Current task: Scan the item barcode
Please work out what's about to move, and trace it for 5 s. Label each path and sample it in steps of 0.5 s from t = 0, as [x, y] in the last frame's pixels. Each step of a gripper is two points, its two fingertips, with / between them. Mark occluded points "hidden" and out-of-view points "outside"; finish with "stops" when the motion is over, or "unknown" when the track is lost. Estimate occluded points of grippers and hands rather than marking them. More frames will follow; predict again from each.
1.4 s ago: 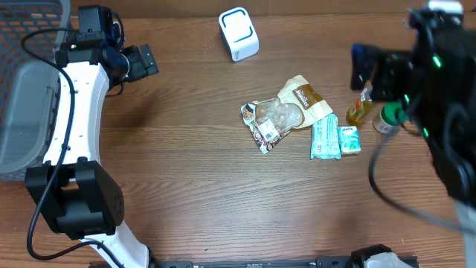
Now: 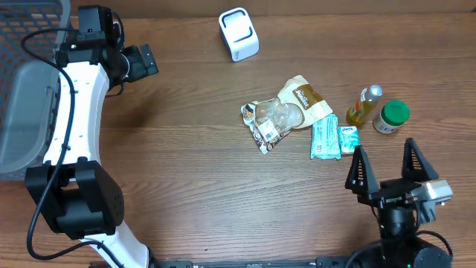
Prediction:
robot's left gripper: [120, 79]/[154, 65] [120, 79]/[154, 65] [120, 79]/[154, 65] [120, 79]/[154, 65] [121, 93]/[155, 79] [144, 125]/[174, 115] [148, 137]/[178, 129] [144, 159]/[175, 152] [142, 175]/[173, 167] [135, 176]/[169, 170] [122, 162]/[159, 156]
robot's right gripper: [359, 146]/[405, 138] [330, 151]/[368, 144] [326, 154]/[363, 148] stops

